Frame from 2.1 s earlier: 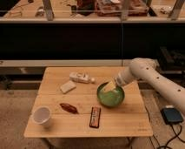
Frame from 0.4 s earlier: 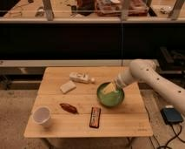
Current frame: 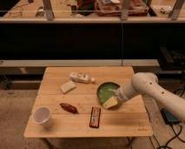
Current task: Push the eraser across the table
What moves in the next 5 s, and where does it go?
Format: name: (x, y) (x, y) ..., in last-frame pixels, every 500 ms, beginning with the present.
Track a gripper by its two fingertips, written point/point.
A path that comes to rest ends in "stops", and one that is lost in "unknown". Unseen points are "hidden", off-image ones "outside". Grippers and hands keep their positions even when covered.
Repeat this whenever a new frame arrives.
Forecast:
orange and black rectangular eraser: (95, 117) (95, 117) (95, 117) (95, 117) (95, 117) (95, 117) (94, 117) (91, 118) (88, 118) (85, 119) (82, 119)
robot's right gripper: (116, 97)/(104, 106) (109, 111)/(103, 116) (107, 118)/(101, 123) (98, 121)/(97, 122) (95, 121)/(92, 123) (100, 119)/(99, 119) (112, 117)/(112, 117) (109, 115)/(108, 115) (101, 115)/(100, 116) (102, 118)/(99, 118) (95, 119)/(93, 120)

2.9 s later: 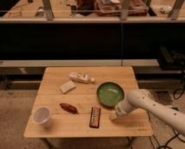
orange and black rectangular eraser: (95, 117) (92, 118) (89, 118) (86, 119) (83, 119) (79, 120) (76, 120) (73, 120) (70, 121) (67, 121) (64, 122)
dark red oblong packet: (69, 108) (68, 108) (68, 108) (67, 107) (66, 107) (65, 107) (64, 106) (64, 106) (63, 106) (62, 106) (61, 105)
robot's right gripper: (111, 117)/(111, 118) (111, 115)/(110, 116) (102, 115)/(101, 115) (101, 117)/(100, 117) (98, 119)/(95, 119) (90, 120)/(88, 120) (87, 119)/(85, 120) (82, 118)/(80, 119) (74, 118)/(73, 118) (71, 116)/(69, 117) (68, 115)/(66, 115)

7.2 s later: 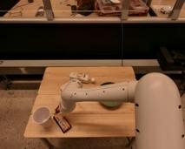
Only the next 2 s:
orange and black rectangular eraser: (62, 123) (62, 123) (62, 124) (61, 124) (57, 127)
translucent plastic cup: (43, 117) (43, 117) (43, 117) (42, 117) (39, 119)
robot's right gripper: (64, 114)/(62, 115) (63, 115)/(62, 115) (63, 115)/(61, 116) (62, 116)/(60, 116) (59, 120)/(57, 120)

